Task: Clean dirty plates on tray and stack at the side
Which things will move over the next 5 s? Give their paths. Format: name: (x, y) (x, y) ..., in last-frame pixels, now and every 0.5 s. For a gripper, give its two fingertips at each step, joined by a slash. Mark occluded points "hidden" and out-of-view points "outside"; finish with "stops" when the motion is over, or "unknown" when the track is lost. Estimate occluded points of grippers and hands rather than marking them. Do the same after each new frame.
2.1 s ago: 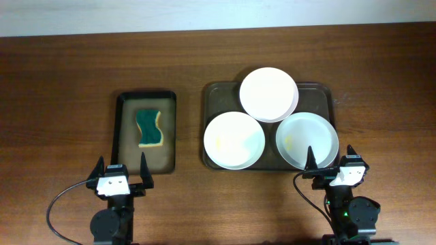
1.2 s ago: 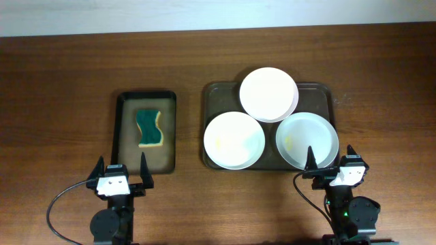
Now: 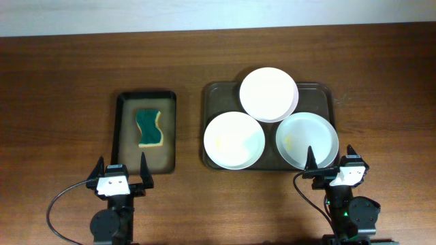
robot's left gripper: (103, 157)/(141, 154) (105, 157)/(143, 154) (148, 171)/(186, 203) (109, 116)/(154, 132) (116, 109)/(152, 109) (142, 125)/(167, 121) (134, 134)/(160, 127) (144, 135)/(158, 131) (137, 131)/(165, 123) (150, 121)/(151, 120) (139, 138)/(161, 131)

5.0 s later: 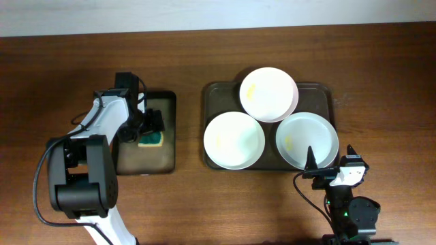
green and yellow sponge: (150, 129) (148, 132) (147, 135) (142, 124) (142, 126) (142, 127) (132, 90) (188, 118) (232, 141) (229, 140) (228, 140)
robot's left gripper: (138, 137)/(162, 130) (136, 133)/(164, 125) (150, 129)/(150, 129) (138, 97)/(138, 97) (144, 117)/(144, 117) (141, 119)/(141, 119) (132, 83)/(132, 83) (217, 123)/(217, 123) (238, 131)/(238, 131) (233, 130)/(233, 130) (232, 130)/(232, 130)
robot's right gripper: (310, 147)/(347, 146) (310, 147)/(347, 146) (310, 147)/(347, 146) (310, 147)/(347, 146) (310, 147)/(347, 146) (310, 147)/(347, 146) (310, 147)/(347, 146) (310, 147)/(347, 146) (310, 147)/(347, 146) (291, 153)/(324, 140) (315, 141)/(356, 129)

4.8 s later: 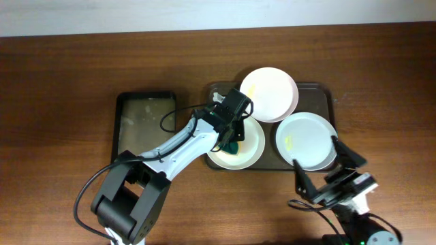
green and yellow sponge: (228, 140) (228, 141) (228, 141) (228, 141) (229, 140) (231, 138) (234, 140) (222, 139) (225, 137) (227, 140) (214, 129)
robot's left gripper: (232, 131)/(232, 130) (232, 131)/(232, 131) (231, 132)/(232, 132) (232, 131)/(232, 131) (232, 130)/(233, 130) (234, 128)/(234, 128) (240, 133)/(241, 133) (217, 133)/(218, 133) (225, 126)/(225, 126) (231, 135)/(231, 135) (205, 125)/(205, 125)
robot's right gripper: (297, 157)/(333, 136) (304, 110)/(341, 102) (285, 115)/(291, 115) (260, 126)/(269, 126) (259, 126)/(265, 126) (256, 131)/(258, 132) (257, 133)/(257, 133) (260, 138)/(260, 138) (264, 133)/(264, 133) (261, 134)/(261, 134) (261, 135)/(261, 135)

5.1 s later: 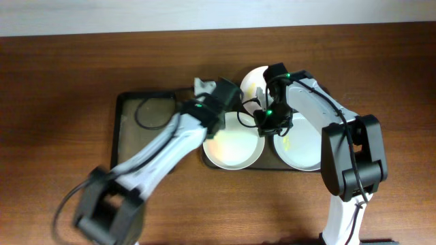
green and yellow sponge: (211, 126) (160, 115) (145, 118) (145, 118) (144, 119) (144, 119) (144, 119) (144, 119) (144, 118) (157, 118) (201, 120)
cream plate: (234, 140) (247, 119) (255, 112) (237, 97) (291, 89) (374, 105) (369, 113) stops
pink plate: (269, 93) (269, 93) (269, 93) (269, 93) (269, 93) (269, 93) (269, 93) (266, 95) (258, 100) (238, 116) (231, 121)
robot's left gripper: (203, 115)/(203, 115) (155, 103)/(155, 103) (141, 107)/(141, 107) (141, 107)/(141, 107) (141, 107)/(141, 107) (141, 107)/(141, 107) (141, 108)/(141, 108) (141, 108)/(141, 108) (141, 108)/(141, 107) (153, 106)/(153, 106) (206, 108)/(206, 107)
robot's right gripper: (261, 135)/(261, 135) (275, 107)/(275, 107) (265, 94)/(265, 94) (251, 82)/(251, 82) (324, 90)/(324, 90) (395, 127)/(395, 127) (345, 90)/(370, 107) (286, 92)/(314, 92) (286, 100)/(289, 100) (263, 113)/(264, 113) (257, 118)/(258, 118)

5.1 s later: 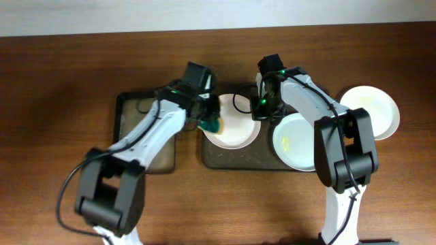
green and yellow sponge: (211, 120) (209, 120) (208, 119) (203, 116) (198, 113) (185, 111) (139, 115) (135, 122) stops
pink plate: (231, 121) (229, 121) (226, 122) (226, 122) (226, 123) (227, 120) (232, 105) (230, 102) (282, 104) (370, 108) (410, 127)
pale blue plate: (304, 142) (301, 142) (298, 142) stops
large dark serving tray: (268, 126) (265, 126) (262, 127) (261, 126) stops
robot's left gripper: (217, 110)/(217, 110) (226, 117)/(226, 117) (202, 108)/(202, 108) (230, 106)/(230, 106) (207, 112)/(207, 112) (173, 91)/(173, 91) (131, 103)/(132, 103) (128, 115)/(129, 115) stops
robot's right gripper: (257, 119)/(258, 119) (257, 119)/(257, 119) (253, 119)/(254, 119) (253, 119)/(254, 119) (253, 119)/(253, 119) (256, 120)/(256, 120) (259, 89)/(259, 89) (245, 75)/(245, 75) (299, 78)/(299, 78) (406, 109)/(407, 110) (390, 107)/(397, 112)

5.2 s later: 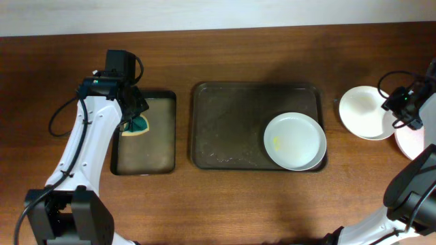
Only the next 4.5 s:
green and yellow sponge: (135, 122) (135, 122) (135, 122) (135, 122) (135, 122) (135, 122) (137, 122) (139, 121) (144, 119) (151, 119)
pink plate: (424, 135) (424, 135) (422, 136) (411, 144) (383, 121) (371, 112) stops
pale blue plate: (295, 142) (295, 142) (295, 142) (295, 142) (295, 142) (295, 142) (295, 142) (294, 142) (270, 141) (268, 141)
robot's left gripper: (129, 112)/(129, 112) (129, 112)/(129, 112) (129, 112)/(129, 112) (129, 112)/(129, 112) (129, 112)/(129, 112) (129, 112)/(129, 112) (132, 112)/(132, 112) (133, 111)/(133, 111) (139, 109)/(139, 109) (142, 108)/(142, 108)
robot's right gripper: (388, 106)/(405, 118) (389, 118)/(399, 125) (389, 121)/(396, 126) (387, 125)/(387, 125) (351, 93)/(351, 93) (340, 98)/(355, 99) (309, 109)/(322, 108) (306, 124)/(317, 122) (282, 125)/(292, 123) (293, 136)/(307, 137)

